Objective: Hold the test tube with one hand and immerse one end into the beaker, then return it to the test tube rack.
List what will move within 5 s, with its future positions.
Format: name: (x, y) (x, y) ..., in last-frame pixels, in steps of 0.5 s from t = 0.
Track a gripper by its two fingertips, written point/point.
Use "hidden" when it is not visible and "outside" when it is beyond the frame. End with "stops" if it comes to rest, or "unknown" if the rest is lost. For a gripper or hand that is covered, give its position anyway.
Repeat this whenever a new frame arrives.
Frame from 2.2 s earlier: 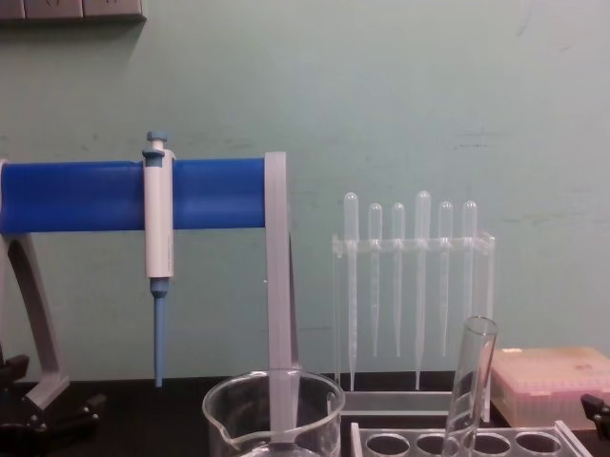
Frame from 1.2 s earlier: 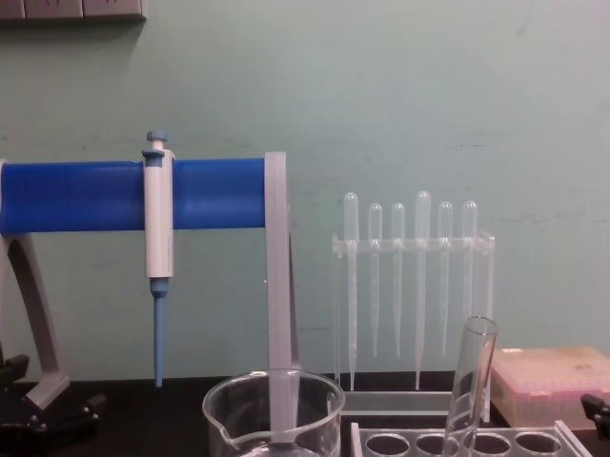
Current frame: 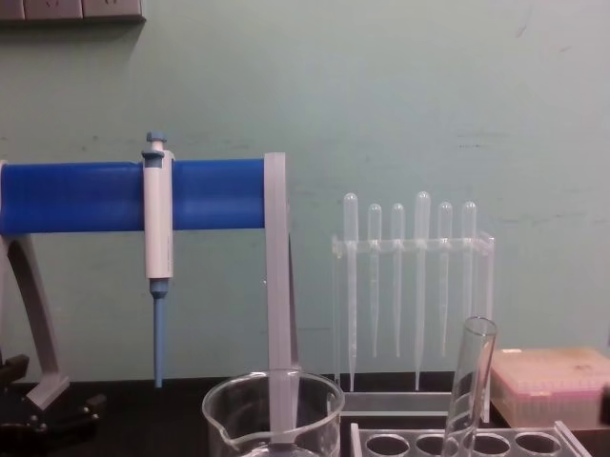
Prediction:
glass test tube: (460, 436) (460, 436) (460, 436) (460, 436) (466, 431) (472, 404) (477, 366) (480, 317) (479, 269) (477, 255) (477, 255)
robot's right gripper: outside (495, 424)/(512, 350) (434, 415)/(459, 349) (438, 409)/(459, 352) (445, 391)/(455, 364) (454, 364)/(461, 349) (456, 310)/(462, 298) (459, 261)/(465, 251) (457, 196)/(463, 189) stops

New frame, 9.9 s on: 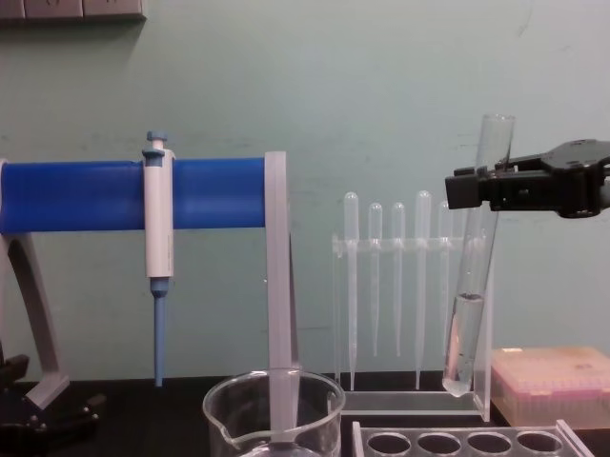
glass test tube: (478, 256) (435, 194) (327, 200) (310, 256) (293, 312) (291, 356) (284, 386) (283, 401) (283, 413) stops
robot's right gripper: (457, 196)/(463, 188) (416, 130)/(422, 124) (303, 135)/(312, 129) (261, 198)/(271, 190) (266, 249)/(276, 239) (265, 300)/(276, 290) (256, 333)/(267, 320) (254, 350)/(265, 336) (254, 365)/(265, 350) stops

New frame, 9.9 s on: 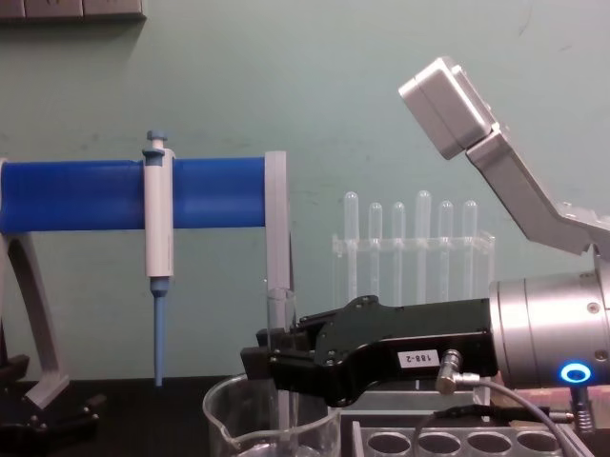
glass test tube: (283, 411) (284, 400) (286, 301) (330, 232) (401, 184) (456, 265) (470, 314) (466, 348) (462, 380) (462, 399) (463, 410)
robot's right gripper: (254, 363)/(265, 348) (255, 350)/(267, 336) (254, 253)/(266, 241) (283, 143)/(295, 134) (380, 124)/(389, 116) (435, 210)/(443, 199) (449, 259)/(456, 247) (443, 292)/(451, 279) (436, 327)/(444, 313) (435, 356)/(444, 341) (436, 371)/(444, 357)

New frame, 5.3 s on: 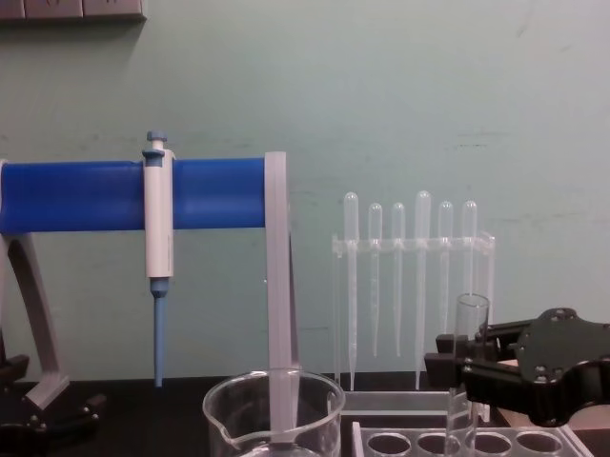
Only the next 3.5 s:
glass test tube: (463, 416) (460, 427) (457, 435) stops
robot's right gripper: (436, 370)/(444, 356) (424, 382)/(447, 342) (419, 390)/(454, 327) (423, 283)/(467, 236) (543, 240)/outside (597, 326)/outside (584, 332)/outside (585, 332)/outside

